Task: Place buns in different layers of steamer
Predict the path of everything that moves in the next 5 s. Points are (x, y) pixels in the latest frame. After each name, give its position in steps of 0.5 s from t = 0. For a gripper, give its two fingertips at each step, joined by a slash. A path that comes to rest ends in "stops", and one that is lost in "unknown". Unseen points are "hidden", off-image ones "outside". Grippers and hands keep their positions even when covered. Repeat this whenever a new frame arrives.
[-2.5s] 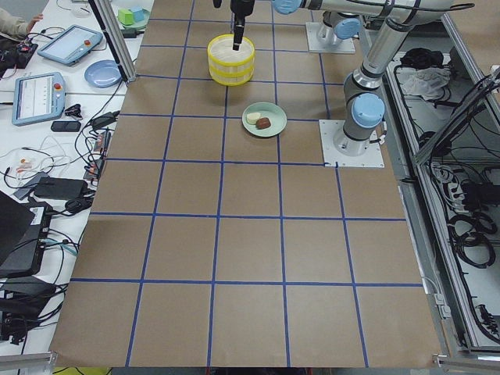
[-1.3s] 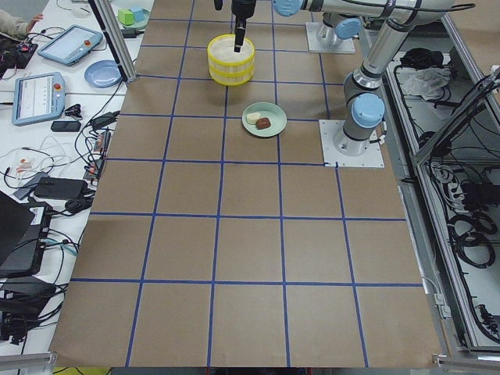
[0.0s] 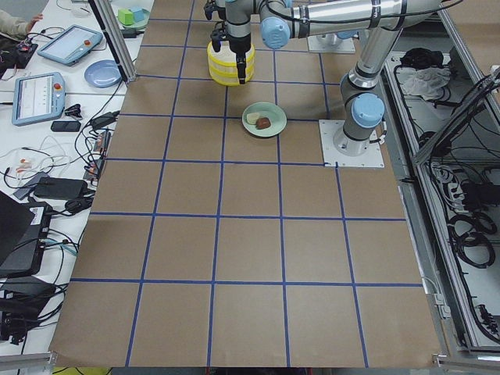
yellow steamer layer: (231, 55) (233, 42) (234, 30) (239, 18) (242, 10) (243, 10) (243, 6) (244, 1) stops
white bun: (253, 118) (253, 118) (253, 118) (253, 118) (250, 115) (242, 108) hidden hidden hidden hidden hidden
robot's left gripper: (243, 83)/(242, 68) (244, 103)/(243, 88) (249, 117)/(248, 102) (253, 124)/(252, 111) (255, 122)/(254, 116) (243, 111)/(243, 110) (228, 87)/(228, 85) (223, 65)/(222, 64) (229, 58)/(228, 56) (229, 64)/(225, 50) (228, 65)/(223, 49)
robot's right gripper: (232, 44)/(232, 36) (231, 39)/(231, 38) (233, 23)/(233, 22) outside outside outside outside outside stops

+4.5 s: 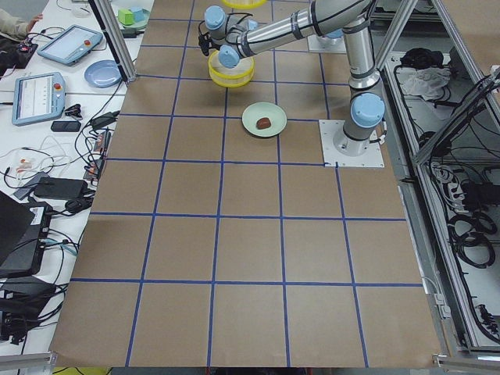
yellow steamer layer: (244, 0) (242, 0) (239, 0) (237, 9) (233, 28) (230, 46) (230, 53) stops
brown bun: (263, 123) (263, 123) (263, 123) (263, 123) (263, 123) (263, 123) (263, 123) (263, 123) (254, 111) (245, 100) (237, 75)
robot's left gripper: (229, 63)/(225, 50) (228, 65)/(223, 49) (225, 66)/(220, 49) (228, 84)/(226, 69) (246, 102)/(245, 87) (264, 117)/(261, 102) (267, 123)/(265, 109) (272, 125)/(269, 113) (268, 120)/(268, 118) (255, 104)/(254, 103) (244, 72)/(244, 71)
robot's right gripper: outside outside outside outside (224, 26)/(224, 25) (229, 36)/(229, 35) (230, 38)/(230, 37) (230, 39)/(230, 38) (229, 31)/(228, 22) outside outside

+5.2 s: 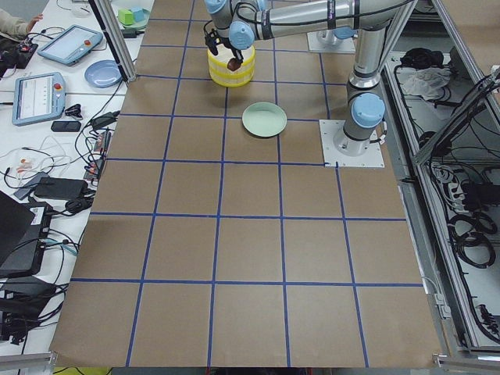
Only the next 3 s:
brown bun: (234, 64) (235, 58) (236, 52) (237, 47) stops
robot's left gripper: (241, 64)/(241, 63) (236, 40)/(236, 39) (240, 39)/(238, 33) (236, 51)/(230, 34) (225, 62)/(222, 44) (230, 64)/(231, 48) (235, 59)/(236, 44)

